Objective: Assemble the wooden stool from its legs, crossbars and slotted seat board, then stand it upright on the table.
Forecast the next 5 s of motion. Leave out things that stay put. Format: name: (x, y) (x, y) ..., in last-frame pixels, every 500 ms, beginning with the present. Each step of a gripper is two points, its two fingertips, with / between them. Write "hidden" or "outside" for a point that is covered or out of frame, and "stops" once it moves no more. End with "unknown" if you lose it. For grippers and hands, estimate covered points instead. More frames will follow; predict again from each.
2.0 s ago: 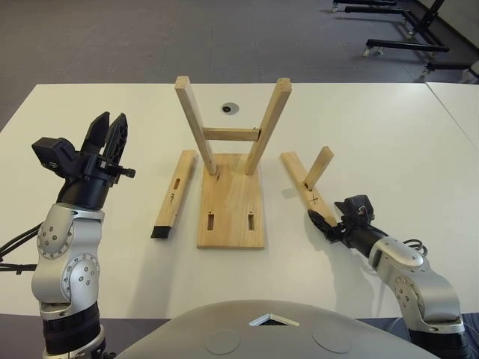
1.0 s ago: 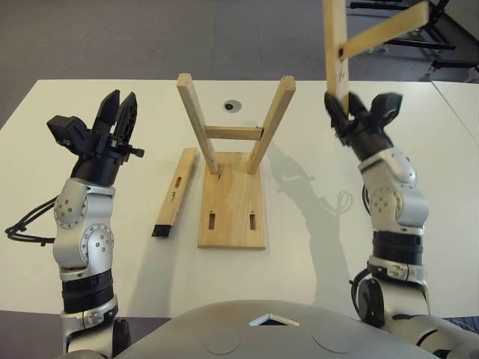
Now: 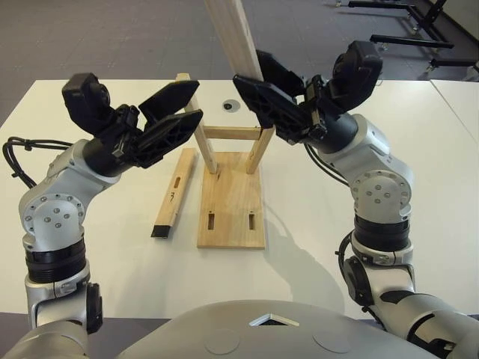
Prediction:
wooden leg with crossbar: (228, 15) (203, 37) (178, 59) (153, 81) (139, 85) (159, 116) (195, 161) (183, 179) (182, 188) (186, 196) (190, 206)
left gripper: (199, 83)/(203, 112) (195, 78)/(199, 104) (191, 73)/(194, 96) (187, 68)/(190, 88) (173, 74)/(181, 95) (188, 108)/(197, 131) (212, 148)/(222, 170) (205, 165)/(213, 190) (207, 176)/(212, 201) (212, 186)/(214, 212) (214, 199)/(215, 224)
right gripper: (234, 78)/(256, 51) (223, 105)/(241, 77) (213, 133)/(227, 104) (202, 161)/(213, 130) (238, 173)/(242, 136) (305, 84)/(322, 63) (320, 66)/(355, 58) (305, 86)/(339, 78) (297, 92)/(329, 82) (292, 93)/(323, 82) (293, 90)/(323, 80)

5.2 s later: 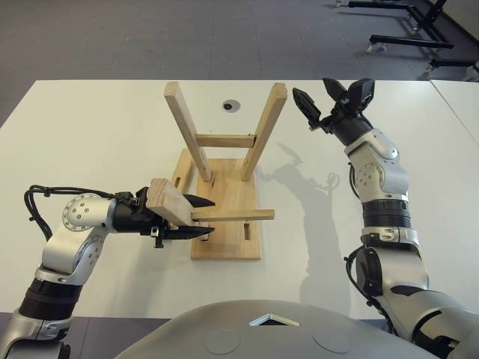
wooden leg with crossbar: (191, 210) (192, 222) (193, 227) stops
slotted wooden leg: (174, 194) (174, 194) (173, 193) (171, 192) (169, 191) (149, 168) (123, 140) (163, 116) (247, 94) (281, 86) (291, 79)
left gripper: (216, 203)/(215, 229) (217, 211)/(216, 242) (206, 212)/(210, 238) (187, 207)/(198, 223) (168, 202)/(186, 209) (141, 184)/(162, 186) (111, 162)/(134, 162) (135, 145)/(157, 155) (194, 132)/(212, 158) (216, 127)/(234, 160) (219, 119)/(232, 152)
right gripper: (293, 88)/(323, 79) (296, 88)/(325, 79) (298, 91)/(328, 83) (300, 96)/(330, 88) (302, 101)/(332, 94) (302, 101)/(332, 95) (301, 101)/(332, 95) (300, 83)/(314, 66) (298, 53)/(285, 19) (304, 44)/(286, 12) (321, 32)/(307, 7)

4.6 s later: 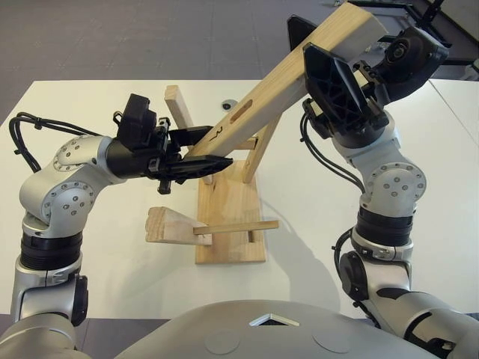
wooden stool seat with two legs: (229, 179) (229, 179) (229, 179) (229, 179) (228, 180) (227, 180) (223, 179) (218, 171) (218, 171) (214, 166) (212, 163)
wooden leg with crossbar: (193, 227) (193, 227) (193, 227) (192, 226) (189, 226) (185, 226) (179, 221) (169, 207) (169, 207) (163, 200) (163, 193)
slotted wooden leg: (281, 86) (293, 77) (338, 120) (319, 187) (311, 201) (312, 222) (304, 237) (299, 205) (290, 210) (280, 207) (273, 199)
left gripper: (216, 127)/(234, 161) (219, 117)/(231, 150) (148, 108)/(161, 134) (137, 116)/(141, 141) (126, 116)/(125, 136) (122, 126)/(122, 146) (117, 131)/(118, 151) (124, 140)/(127, 159) (128, 138)/(132, 158) (130, 139)/(135, 160) (136, 138)/(142, 156)
right gripper: (306, 46)/(290, 16) (325, 29)/(311, 5) (363, 87)/(353, 69) (320, 177)/(313, 151) (310, 197)/(302, 168) (314, 225)/(303, 193) (304, 253)/(297, 215) (300, 213)/(298, 180) (286, 219)/(284, 187) (275, 213)/(276, 183) (266, 204)/(268, 176)

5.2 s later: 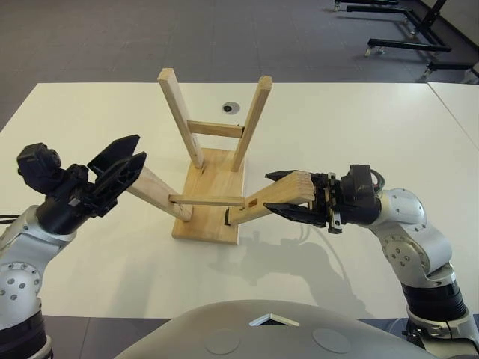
slotted wooden leg: (272, 198) (272, 197) (273, 197) (275, 197) (276, 196) (276, 193) (277, 188) (276, 186) (272, 190) (269, 192) (266, 188)
left gripper: (139, 136)/(146, 153) (119, 132)/(122, 144) (125, 135)/(128, 148) (131, 138)/(134, 152) stops
right gripper: (263, 204)/(265, 176) (264, 203)/(266, 175) (267, 203)/(268, 175) (269, 204)/(270, 176) (271, 203)/(272, 175) (270, 198)/(272, 170) (271, 192)/(272, 165) (270, 191)/(270, 164) (263, 198)/(263, 170) (259, 201)/(259, 173) (254, 193)/(256, 166)

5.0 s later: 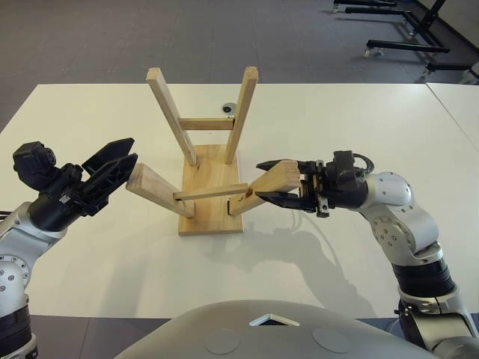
wooden leg with crossbar: (170, 190) (168, 188) (165, 187) (162, 186) (159, 187) (167, 189) (187, 193) stops
slotted wooden leg: (266, 188) (261, 183) (257, 183) (252, 184) (249, 185) (257, 184) (271, 178) (274, 177) stops
left gripper: (134, 139)/(137, 155) (133, 136)/(137, 151) (134, 132)/(138, 147) (135, 127)/(138, 142) (134, 125)/(139, 140) (136, 125)/(142, 141) (144, 131)/(155, 148) (142, 131)/(153, 148) (139, 130)/(151, 147) (147, 128)/(157, 146) (169, 125)/(176, 144)
right gripper: (254, 193)/(256, 166) (251, 185)/(252, 159) (244, 185)/(246, 159) (239, 186)/(241, 160) (236, 189)/(237, 163) (246, 191)/(245, 166) (266, 186)/(261, 161) (269, 188)/(266, 159) (273, 190)/(270, 156) (275, 194)/(273, 158) (274, 201)/(276, 165)

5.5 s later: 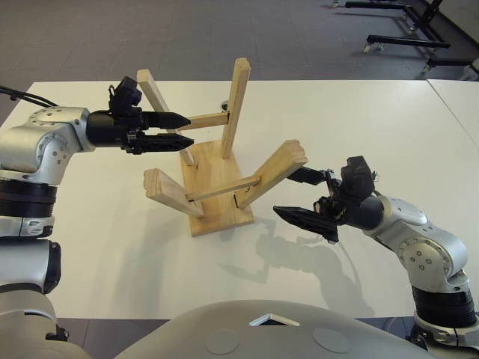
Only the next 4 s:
wooden stool seat with two legs: (207, 153) (207, 153) (207, 154) (207, 155) (206, 155) (205, 155) (204, 155) (202, 154) (198, 154)
wooden leg with crossbar: (186, 191) (180, 191) (175, 191) (171, 191) (169, 191) (167, 190) (165, 189) (162, 189) (156, 188)
slotted wooden leg: (272, 174) (268, 176) (264, 178) (262, 181) (260, 181) (258, 181) (257, 181) (255, 181) (249, 180)
left gripper: (191, 122)/(195, 141) (205, 139)/(209, 159) (220, 156)/(222, 177) (228, 157)/(230, 179) (230, 165)/(231, 187) (231, 165)/(232, 185) (229, 167)/(229, 187) (226, 168)/(227, 188) (223, 168)/(225, 188)
right gripper: (273, 207)/(278, 172) (270, 211)/(275, 175) (267, 214)/(271, 177) (263, 218)/(268, 181) (261, 217)/(266, 181) (259, 217)/(264, 182) (257, 217)/(263, 182) (256, 216)/(261, 180) (250, 217)/(255, 178)

